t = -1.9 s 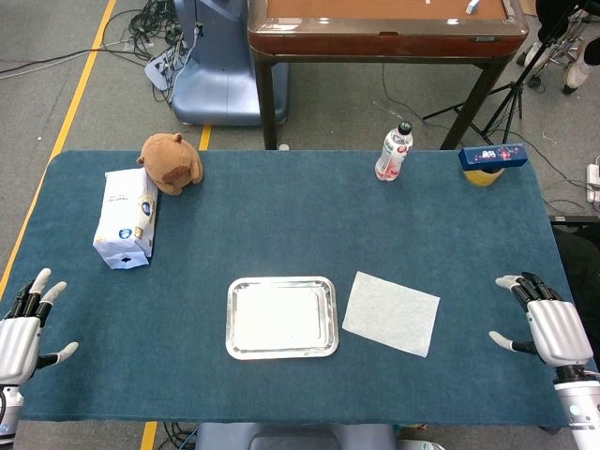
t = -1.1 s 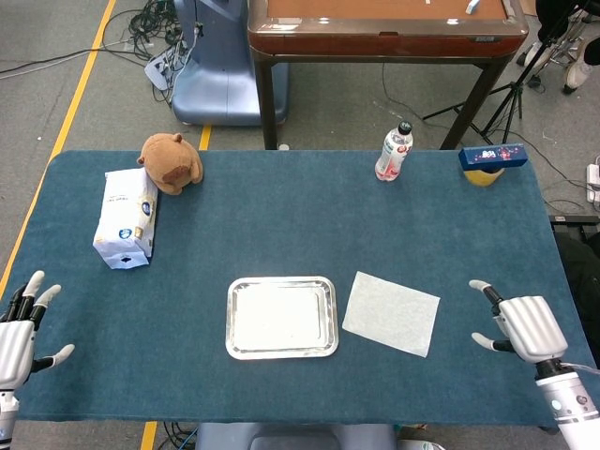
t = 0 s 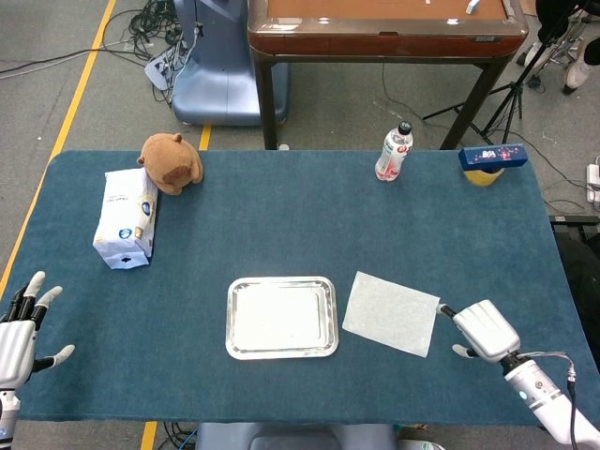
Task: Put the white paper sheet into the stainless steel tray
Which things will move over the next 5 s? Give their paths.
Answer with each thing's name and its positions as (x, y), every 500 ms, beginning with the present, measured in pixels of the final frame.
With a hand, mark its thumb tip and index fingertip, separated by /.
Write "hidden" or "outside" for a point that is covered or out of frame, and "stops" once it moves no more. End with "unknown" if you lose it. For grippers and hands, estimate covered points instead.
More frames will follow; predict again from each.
white paper sheet: (391, 313) (391, 313) (391, 313) (391, 313) (389, 312) (387, 310) (385, 309) (382, 307) stops
right robot hand: (454, 347)/(439, 311) (444, 346)/(425, 314) (438, 351)/(417, 320) (433, 350)/(412, 320) (427, 349)/(406, 320) (420, 348)/(400, 319) (415, 346)/(397, 319) (411, 341)/(397, 320) (410, 340)/(400, 324) (410, 340)/(403, 327) (409, 336)/(405, 329)

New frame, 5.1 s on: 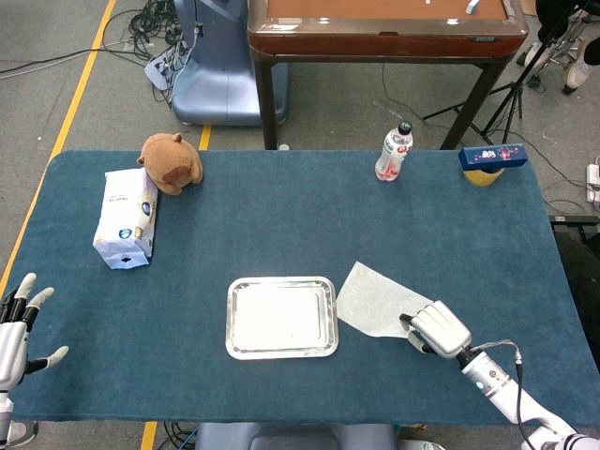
white paper sheet: (382, 304) (380, 298) (376, 291) (374, 275) (357, 269) (314, 282) (287, 310) (292, 313) (302, 316) (304, 316) (294, 315)
right robot hand: (409, 335)/(406, 329) (406, 321)/(405, 315) (404, 300)/(405, 294) (413, 279)/(414, 272) (386, 279)/(384, 270) (347, 293)/(345, 286) (332, 320)/(324, 310) (337, 322)/(328, 313) (341, 327)/(324, 309) (341, 331)/(315, 305) (333, 332)/(304, 305)

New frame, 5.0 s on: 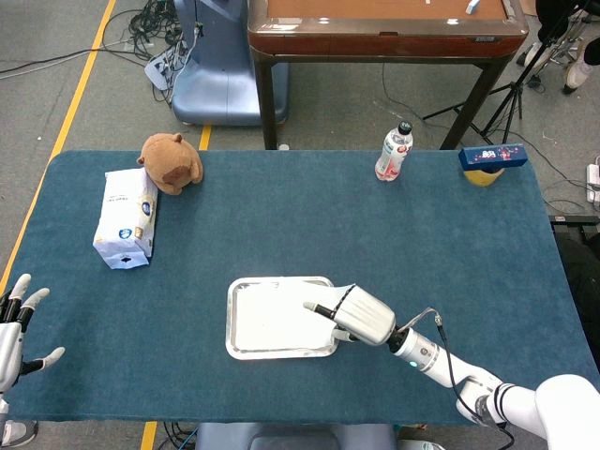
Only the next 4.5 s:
white paper sheet: (294, 315) (288, 317) (290, 317) (289, 316) (283, 317) stops
right robot hand: (333, 332)/(304, 305) (323, 337)/(296, 307) (330, 336)/(302, 306) (335, 325)/(309, 294) (330, 326)/(304, 294) (327, 328)/(302, 296) (331, 328)/(306, 293) (357, 318)/(342, 289) (436, 320)/(429, 283) (465, 326)/(470, 294)

